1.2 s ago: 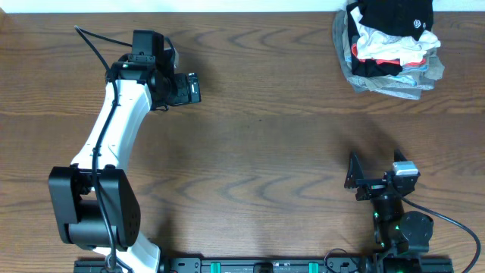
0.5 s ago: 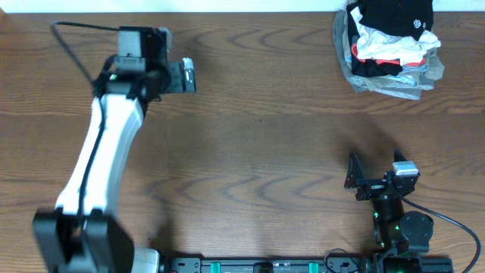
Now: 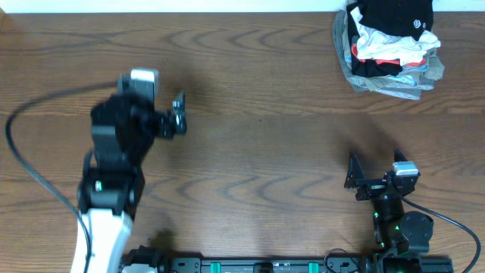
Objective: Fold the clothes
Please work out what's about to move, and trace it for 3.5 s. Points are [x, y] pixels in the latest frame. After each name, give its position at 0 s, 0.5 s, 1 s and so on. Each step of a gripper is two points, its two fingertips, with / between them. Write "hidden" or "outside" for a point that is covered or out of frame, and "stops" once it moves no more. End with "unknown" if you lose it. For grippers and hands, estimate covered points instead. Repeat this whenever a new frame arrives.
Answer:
robot's left gripper: [140, 90]/[182, 96] [135, 137]/[176, 141] [132, 149]/[172, 150] [130, 153]/[171, 154] stops

